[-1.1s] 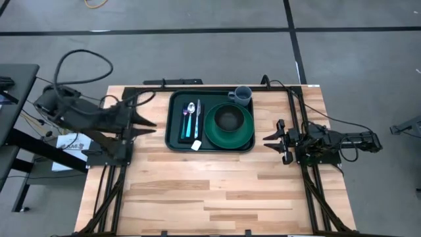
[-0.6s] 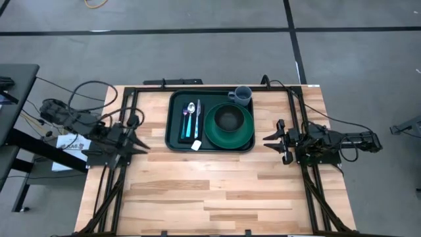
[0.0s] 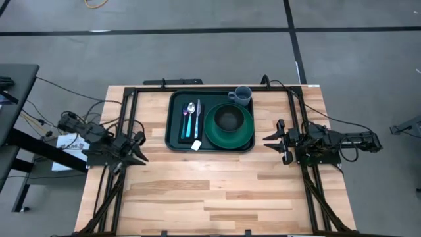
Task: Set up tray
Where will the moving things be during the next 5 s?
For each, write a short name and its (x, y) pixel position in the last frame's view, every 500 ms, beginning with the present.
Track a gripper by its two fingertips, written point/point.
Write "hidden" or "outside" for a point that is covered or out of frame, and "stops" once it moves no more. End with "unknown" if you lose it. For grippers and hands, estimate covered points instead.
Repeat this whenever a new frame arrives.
robot's left gripper: (148, 161)/(146, 164) (156, 162)/(154, 165) (162, 150)/(161, 153) (165, 140)/(164, 143) stops

